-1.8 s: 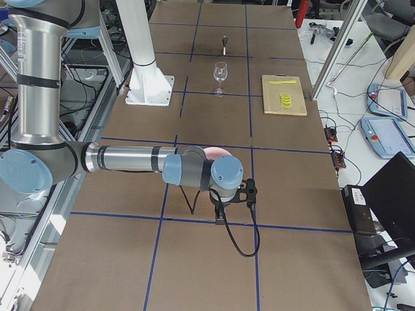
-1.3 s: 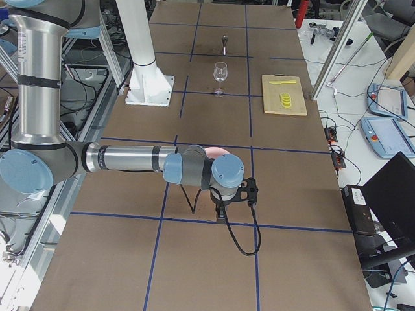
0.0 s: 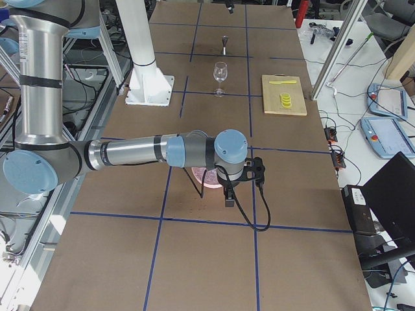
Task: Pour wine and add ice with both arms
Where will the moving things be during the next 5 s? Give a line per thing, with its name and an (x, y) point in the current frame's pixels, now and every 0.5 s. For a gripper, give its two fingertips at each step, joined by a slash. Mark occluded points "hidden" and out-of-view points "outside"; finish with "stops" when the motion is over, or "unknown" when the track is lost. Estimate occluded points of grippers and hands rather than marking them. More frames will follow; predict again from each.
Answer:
robot's left gripper: (232, 9)/(231, 13) (220, 18)/(220, 25) (214, 26)/(214, 33) (212, 31)/(214, 38) (215, 33)/(217, 40) (217, 40)/(219, 47) (218, 43)/(219, 51) (219, 43)/(221, 50) (222, 43)/(225, 49) (224, 44)/(226, 49) (225, 45)/(226, 48)
robot's right gripper: (227, 178)/(229, 201) (230, 171)/(230, 194) (232, 164)/(232, 186) (235, 154)/(234, 176) (237, 150)/(235, 172) (236, 150)/(235, 171) (237, 147)/(236, 168) stops

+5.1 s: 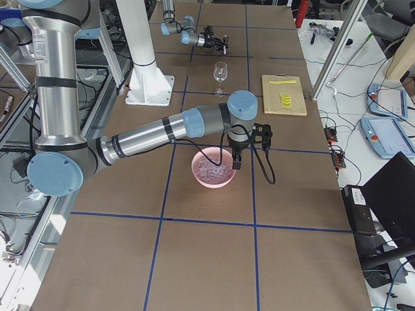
steel jigger: (225, 44) (229, 37) (231, 33) (232, 33) (233, 33) (233, 34) (232, 35) (230, 37) (229, 39) (227, 43) (224, 47)
robot's left gripper: (226, 45)/(227, 47) (230, 38)/(231, 40) (233, 33)/(233, 34) (234, 31)/(234, 33) (236, 35)/(235, 37) (236, 36)/(235, 38) (235, 37)/(234, 39) (233, 39)/(232, 41) (232, 41)/(231, 44) (230, 45)/(229, 48) (229, 49)/(227, 52)
robot's right gripper: (237, 146)/(236, 166) (237, 144)/(236, 164) (237, 143)/(236, 164) (236, 143)/(236, 164) (238, 143)/(237, 163) (237, 142)/(236, 161) (231, 141)/(230, 159) (223, 148)/(222, 165) (219, 153)/(217, 170) stops

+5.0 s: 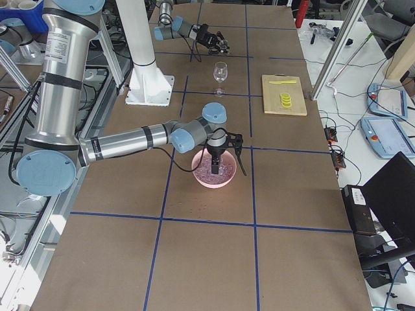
robot's left gripper: (229, 49)/(227, 52) (227, 51)/(226, 55) (227, 52)/(226, 55) (228, 51)/(226, 54) (228, 49)/(227, 52) (229, 46)/(228, 49) (229, 46)/(228, 49) (230, 43)/(229, 46) (231, 40)/(230, 44) (231, 39)/(230, 43) (230, 36)/(229, 40)

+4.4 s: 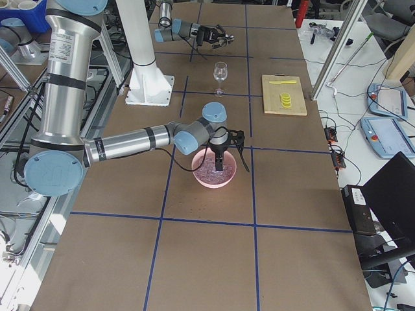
steel jigger: (224, 41) (223, 40) (223, 38) (223, 37) (223, 35) (222, 33) (222, 32) (222, 30) (222, 32) (223, 34) (223, 36)
clear ice cube: (211, 177) (211, 177) (211, 177) (211, 175) (211, 172) (212, 168) (213, 164) (214, 161) (214, 159) stops
robot's left gripper: (231, 39)/(230, 43) (230, 37)/(229, 40) (230, 36)/(229, 39) (230, 35)/(229, 38) (229, 33)/(228, 36) (229, 31)/(228, 34) (228, 28)/(227, 31) (226, 31)/(225, 34) (225, 36)/(224, 38) stops
robot's right gripper: (221, 153)/(220, 170) (221, 157)/(220, 174) (217, 160)/(215, 177) (215, 163)/(213, 178) (214, 169)/(214, 173) (215, 162)/(214, 166) (216, 156)/(216, 160) (217, 155)/(217, 159) (218, 154)/(218, 158) (218, 152)/(218, 156) (219, 150)/(218, 154)

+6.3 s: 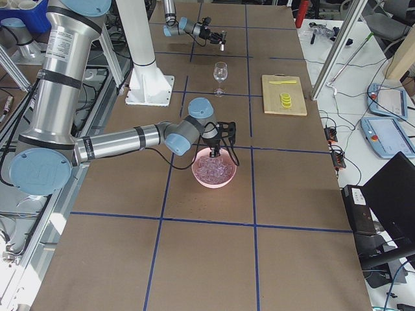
clear ice cube: (215, 156) (215, 156) (219, 149) (223, 141) (229, 128) (237, 110) (240, 91) (241, 76) (240, 68) (234, 64) (228, 60)
robot's left gripper: (224, 42)/(224, 44) (224, 43)/(223, 44) (224, 44)/(223, 45) (224, 45)/(223, 46) (223, 44)/(222, 47) (223, 43)/(220, 49) (221, 42)/(217, 49) (217, 41)/(213, 47) (210, 41)/(205, 46) (203, 40)/(200, 45) (205, 34)/(203, 41)
robot's right gripper: (218, 151)/(218, 155) (218, 151)/(218, 155) (219, 148)/(219, 152) (226, 137)/(226, 141) (232, 122)/(233, 127) (240, 104)/(240, 108) (242, 82)/(243, 86) (242, 70)/(242, 74) (240, 63)/(241, 67) (237, 58)/(238, 62) (227, 56)/(227, 60)

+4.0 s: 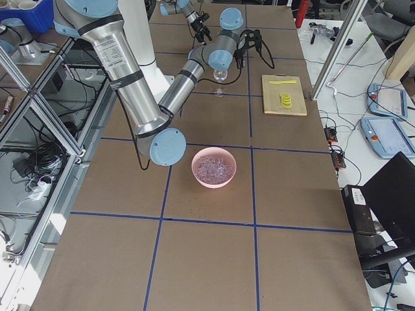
clear ice cube: (240, 67) (234, 64) (228, 60) (224, 61) (222, 63) (221, 67) (221, 71) (220, 76) stops
robot's left gripper: (210, 41)/(205, 46) (203, 39)/(199, 45) (205, 34)/(203, 40) (216, 24)/(213, 30) (224, 17)/(222, 24) (231, 7)/(228, 16) outside/(239, 5) outside outside outside outside
robot's right gripper: (240, 63)/(241, 67) (237, 58)/(237, 61) (226, 56)/(227, 60) (222, 57)/(223, 61) (221, 60)/(221, 63) (221, 57)/(222, 65) (227, 55)/(228, 69) (238, 74)/(241, 86) (246, 103)/(253, 115) (248, 136)/(255, 151) (248, 158)/(255, 177)

